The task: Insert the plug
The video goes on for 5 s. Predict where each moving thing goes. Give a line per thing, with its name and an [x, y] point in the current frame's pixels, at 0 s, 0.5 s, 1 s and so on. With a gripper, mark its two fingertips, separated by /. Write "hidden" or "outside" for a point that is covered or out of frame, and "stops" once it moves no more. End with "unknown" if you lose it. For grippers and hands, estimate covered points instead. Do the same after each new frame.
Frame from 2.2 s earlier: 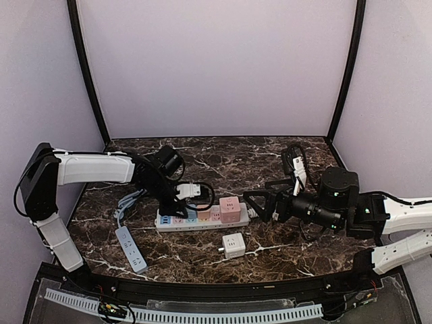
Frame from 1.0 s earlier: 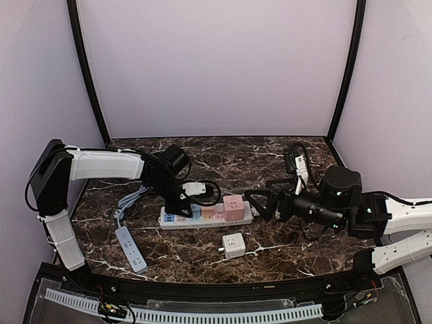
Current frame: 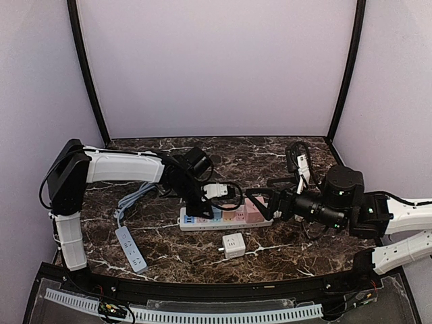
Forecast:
robot's left gripper: [211, 211]/[211, 218] [205, 203]/[206, 228] [192, 181]/[200, 209] [179, 176]/[196, 199] [170, 178]/[191, 196] [183, 198]/[197, 218] [200, 216]/[210, 239] [218, 223]/[228, 247] [175, 200]/[202, 213] [120, 198]/[148, 196] [108, 198]/[133, 195]
robot's right gripper: [247, 192]/[267, 183] [247, 191]/[267, 183] [248, 189]/[269, 181] [244, 193]/[267, 185] [237, 213]/[260, 205] [238, 229]/[261, 220] [249, 215]/[271, 206] [254, 215]/[277, 206] [256, 221]/[279, 211] [255, 225]/[276, 215] [254, 225]/[275, 216]

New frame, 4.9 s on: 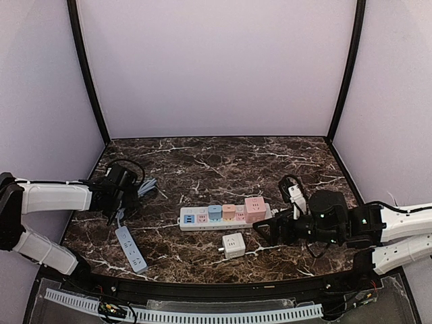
blue power strip: [131, 249] [131, 249] [135, 253] [140, 250] [147, 244] [158, 239] [166, 236] stops
white power strip with pastel sockets: [225, 219] [225, 219] [225, 219] [226, 222] [229, 227] [235, 228] [240, 229] stops
pink cube adapter: [254, 209] [254, 209] [254, 209] [256, 210] [260, 213] [266, 215] [271, 217] stops
small blue plug: [215, 213] [215, 213] [215, 213] [216, 216] [220, 222] [226, 224] [231, 225] [231, 225] [231, 225] [231, 225] hidden
small orange plug: [229, 211] [229, 211] [229, 211] [230, 214] [234, 219] [241, 221] [245, 222] stops
robot's left gripper: [107, 197]/[132, 194] [120, 202]/[141, 199] [142, 202]/[157, 200] [171, 205]/[186, 204] [201, 207]/[216, 207] [220, 205]/[236, 208] [209, 186]/[232, 198] [203, 203]/[218, 227] [215, 223]/[222, 251] [224, 229]/[229, 255] [228, 236]/[232, 258]
robot's right gripper: [254, 225]/[275, 216] [254, 225]/[275, 216] [255, 224]/[276, 215] [257, 223]/[279, 214] [261, 222]/[283, 213] [265, 221]/[286, 212] [265, 220]/[287, 211] [266, 219]/[289, 209] [268, 217]/[290, 208] [270, 215]/[292, 206] [271, 214]/[293, 206]

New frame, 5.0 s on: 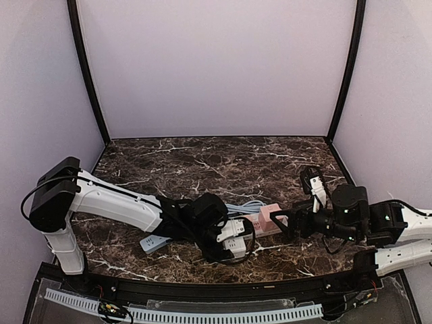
white cube adapter: [234, 247] [235, 247] [228, 244] [220, 233] [211, 226] [204, 222] [201, 221] [201, 221] [202, 222] [202, 220] [195, 216]
robot's left gripper: [228, 236]/[232, 258] [230, 238]/[233, 255] [222, 235]/[225, 252] [216, 222]/[220, 242] [207, 221]/[213, 240] [198, 216]/[205, 235] [196, 214]/[203, 234] [196, 215]/[204, 235] [197, 216]/[204, 236] [195, 210]/[206, 241] [159, 179]/[183, 201]
robot's right gripper: [271, 214]/[293, 206] [272, 215]/[293, 206] [266, 219]/[288, 209] [236, 222]/[257, 214] [204, 224]/[224, 223] [197, 227]/[218, 227] [201, 218]/[222, 220] [197, 222]/[216, 225] [200, 227]/[212, 228] [199, 223]/[212, 223] [194, 220]/[208, 216]

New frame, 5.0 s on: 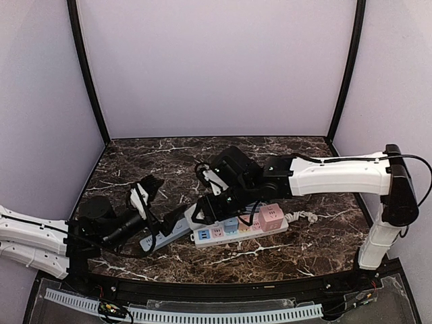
white cube adapter: [196, 216] [181, 219] [174, 222] [172, 224] [172, 225] [170, 226] [171, 227] [171, 227] [171, 227] [175, 229] [181, 230]
blue power strip: [166, 236] [166, 236] [166, 236] [166, 236] [166, 236] [166, 236] [166, 236] [167, 239] [167, 240] [170, 241] [177, 242]
white power strip with pastel sockets: [240, 229] [240, 229] [240, 229] [240, 229] [240, 229] [240, 229] [240, 229] [240, 229] [240, 229] [242, 229] [249, 228]
pink cube adapter: [271, 217] [271, 217] [271, 217] [271, 217] [271, 217] [271, 217] [271, 217] [271, 217] [271, 217] [273, 217] [280, 217]
small blue plug: [231, 225] [231, 225] [231, 225] [231, 225] [231, 225] [231, 225] [231, 225] [231, 225] [231, 225] [234, 225] [240, 224]
small orange plug: [245, 222] [245, 222] [245, 222] [245, 222] [245, 222] [245, 222] [245, 222] [245, 222] [245, 222] [248, 222] [254, 221]
robot's left gripper: [164, 181]/[186, 205] [120, 176]/[148, 182] [111, 177]/[138, 179] [110, 177]/[137, 178] [111, 177]/[137, 178] [111, 177]/[136, 178] [111, 177]/[137, 178] [112, 177]/[137, 178] [112, 177]/[136, 178] stops
robot's right gripper: [194, 220]/[209, 216] [179, 222]/[194, 216] [170, 227]/[185, 220] [168, 231]/[182, 224] [167, 230]/[182, 223] [167, 234]/[181, 226] [168, 235]/[182, 227] [168, 234]/[182, 226] [168, 234]/[182, 226] [174, 236]/[188, 228] [182, 237]/[196, 228]

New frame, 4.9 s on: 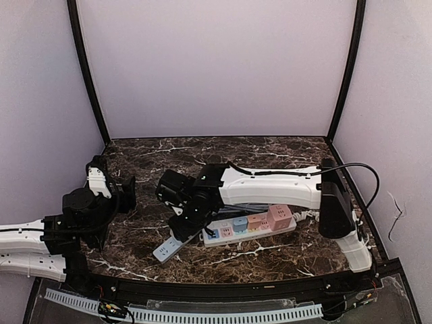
white cube adapter: [181, 229] [181, 230] [181, 230] [181, 230] [184, 230] [193, 231] [202, 231] [206, 231] stops
blue power strip: [177, 242] [178, 242] [178, 242] [178, 242] [182, 242] [190, 243] [199, 243] stops
white power strip with pastel sockets: [248, 228] [250, 228] [250, 228] [250, 228] [253, 228] [261, 227] [269, 226] stops
pink cube adapter: [279, 217] [281, 217] [281, 217] [281, 217] [284, 216] [292, 215] [300, 214] stops
small blue plug: [240, 224] [242, 224] [242, 224] [242, 224] [245, 224] [253, 223] [262, 222] [265, 222] stops
small orange plug: [254, 221] [256, 221] [256, 221] [256, 221] [259, 221] [267, 220] [275, 220] [278, 219] stops
robot's right gripper: [181, 237]/[195, 228] [179, 236]/[192, 226] [178, 237]/[191, 228] [177, 239]/[191, 229] [180, 239]/[193, 229] [186, 239]/[200, 228] [208, 239]/[220, 228] [205, 239]/[217, 228] stops

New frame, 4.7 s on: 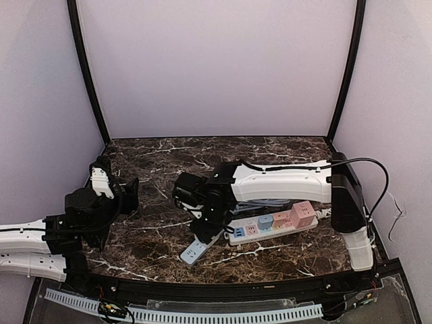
robot's left gripper: [114, 177]/[137, 179] [115, 177]/[138, 179] [116, 177]/[139, 179] [121, 177]/[144, 180] [127, 177]/[149, 182] [141, 185]/[167, 195] [138, 183]/[165, 194] [114, 172]/[143, 177] [86, 169]/[113, 166] [88, 172]/[113, 171] [84, 174]/[108, 171]
robot's right gripper: [204, 242]/[216, 231] [203, 239]/[216, 229] [202, 238]/[216, 229] [201, 237]/[217, 226] [198, 233]/[223, 218] [222, 178]/[252, 167] [274, 161]/[303, 157] [310, 157]/[334, 160] [313, 155]/[338, 158] [322, 167]/[345, 170] [324, 166]/[347, 167]

